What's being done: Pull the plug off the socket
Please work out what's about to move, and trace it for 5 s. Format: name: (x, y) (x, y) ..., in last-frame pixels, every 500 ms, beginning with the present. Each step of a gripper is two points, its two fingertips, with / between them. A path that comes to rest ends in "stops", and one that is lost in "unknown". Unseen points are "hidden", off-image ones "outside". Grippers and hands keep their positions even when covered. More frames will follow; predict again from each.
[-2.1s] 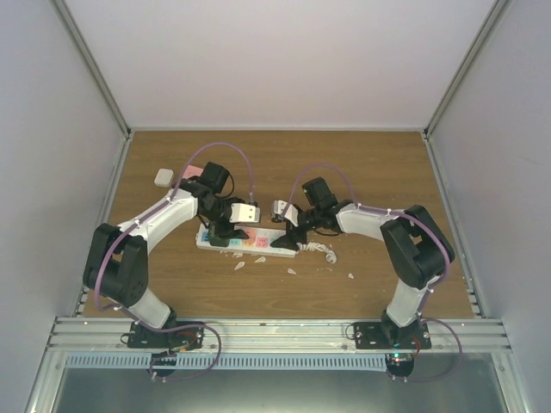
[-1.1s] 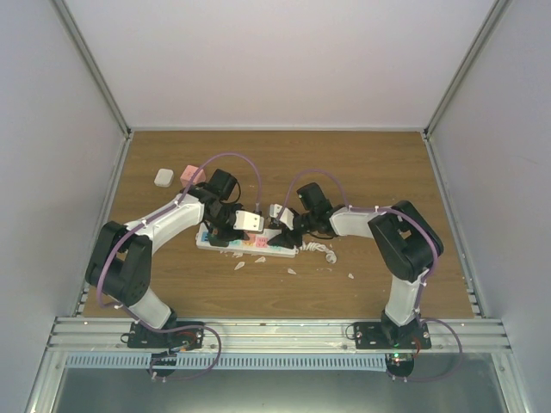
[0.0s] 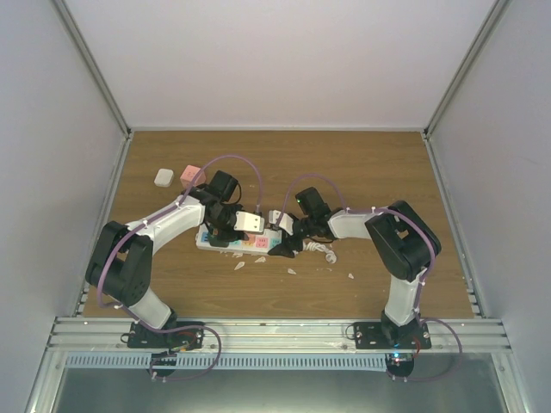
small pink plug: (249, 236) (250, 233) (249, 222) (220, 199) (185, 193) (180, 198) (181, 201) (181, 201) (181, 201) (181, 201) hidden
robot's left gripper: (249, 229)/(248, 239) (249, 230)/(248, 238) (250, 216)/(250, 225) (217, 192)/(219, 200) (179, 188)/(183, 192) (175, 196)/(179, 198) (171, 196)/(180, 199) (160, 183)/(177, 193) (176, 186)/(187, 207) (210, 201)/(209, 230) (219, 220)/(214, 247)

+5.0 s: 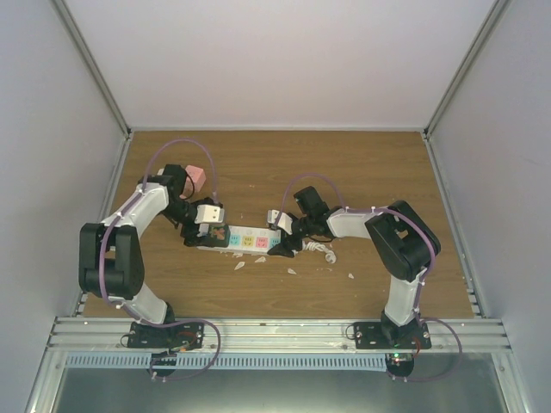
dark green cube plug: (219, 234) (223, 236) (237, 238) (250, 240) (251, 242) (251, 241) (250, 240) (250, 241) (246, 237) (235, 231) (207, 223)
white power strip: (247, 240) (250, 241) (264, 244) (278, 245) stops
robot's left gripper: (219, 219)/(214, 246) (222, 226)/(220, 243) (240, 228)/(237, 246) (253, 230)/(251, 248) (255, 231)/(252, 254) (254, 232)/(253, 250) (253, 231)/(252, 248) (254, 234)/(251, 252) (253, 229)/(251, 247) (243, 223)/(243, 241) (204, 215)/(209, 229)

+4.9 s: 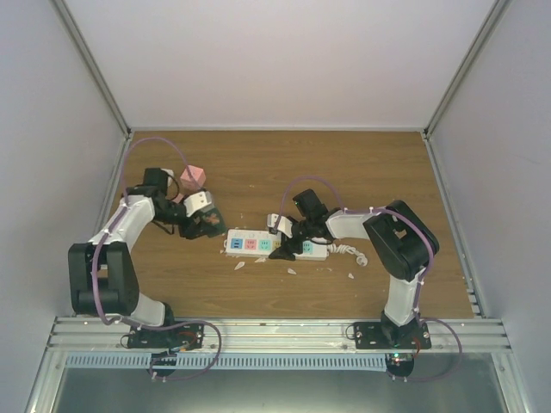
dark green cube plug: (213, 223) (184, 224) (177, 225) (172, 222) (167, 220) stops
white power strip: (276, 245) (276, 245) (276, 245) (276, 245) (276, 245) (276, 245) (277, 240) (291, 230) (346, 212) (385, 208) (393, 209)
robot's left gripper: (212, 215)/(216, 230) (181, 217)/(188, 227) (172, 220)/(179, 227) (165, 216)/(176, 224) (154, 206)/(170, 216) (149, 197)/(169, 211) (164, 189)/(182, 207) (180, 186)/(197, 206) (187, 182)/(203, 203) (189, 178)/(205, 200) (188, 175)/(206, 195)
robot's right gripper: (270, 257)/(271, 234) (270, 257)/(271, 234) (270, 257)/(271, 234) (270, 257)/(271, 234) (270, 257)/(271, 234) (270, 256)/(271, 233) (269, 253)/(271, 229) (282, 239)/(288, 218) (328, 213)/(342, 198) (374, 212)/(395, 201) (384, 209)/(408, 200)

